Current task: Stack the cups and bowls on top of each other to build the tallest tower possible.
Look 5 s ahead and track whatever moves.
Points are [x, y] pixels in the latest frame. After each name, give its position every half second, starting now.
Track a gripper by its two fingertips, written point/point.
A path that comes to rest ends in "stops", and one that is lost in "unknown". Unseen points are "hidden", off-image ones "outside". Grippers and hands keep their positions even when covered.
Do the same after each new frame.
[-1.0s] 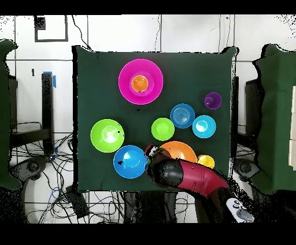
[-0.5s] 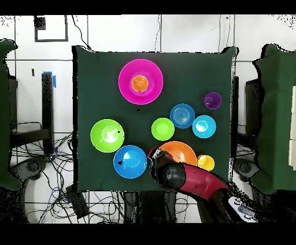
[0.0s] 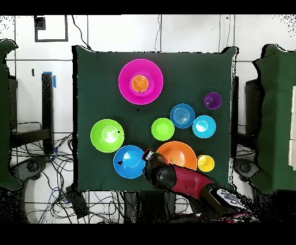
large orange bowl: [176, 162] [173, 160] [173, 160] [172, 160] [169, 162] [169, 165] [173, 163] [171, 167] [167, 171] [170, 167] [169, 159]
gripper: [150, 151]/[157, 155] [146, 154]/[153, 158] [147, 154]/[154, 158] [147, 157]/[154, 161] [145, 156]/[152, 161] [148, 155]/[152, 158] [151, 155]/[154, 157] [156, 155]/[157, 155] [155, 160]/[155, 160] [155, 157]/[155, 157] [153, 150]/[153, 150]

